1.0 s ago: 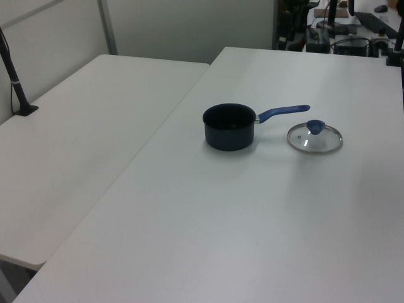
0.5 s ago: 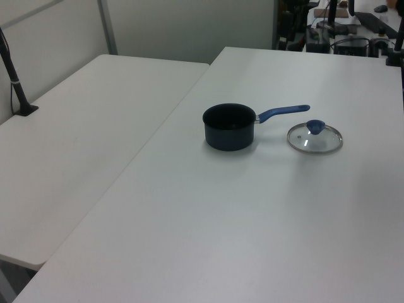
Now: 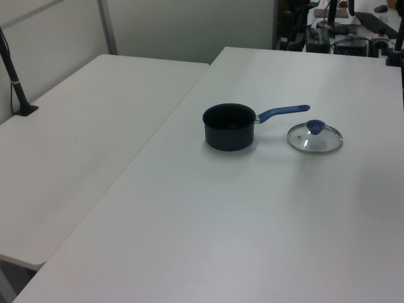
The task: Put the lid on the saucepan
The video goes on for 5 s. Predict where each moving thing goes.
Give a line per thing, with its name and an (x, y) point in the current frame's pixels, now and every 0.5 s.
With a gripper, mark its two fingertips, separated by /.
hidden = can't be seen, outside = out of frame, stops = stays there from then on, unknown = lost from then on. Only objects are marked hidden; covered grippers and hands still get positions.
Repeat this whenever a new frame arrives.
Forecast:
glass lid with blue knob: (315, 137) (315, 137) (315, 137) (315, 137) (315, 137) (320, 137) (319, 115) (279, 79) (232, 96) (226, 111) (228, 116)
gripper: (291, 42)/(283, 51) (315, 53)/(319, 63) (326, 91)/(332, 104) (325, 112)/(326, 126) (320, 117)/(318, 132) (316, 125)/(315, 135) (330, 110)/(331, 120) (280, 51)/(278, 59) (230, 87)/(224, 95) (229, 99)/(222, 108) (231, 103)/(223, 114)

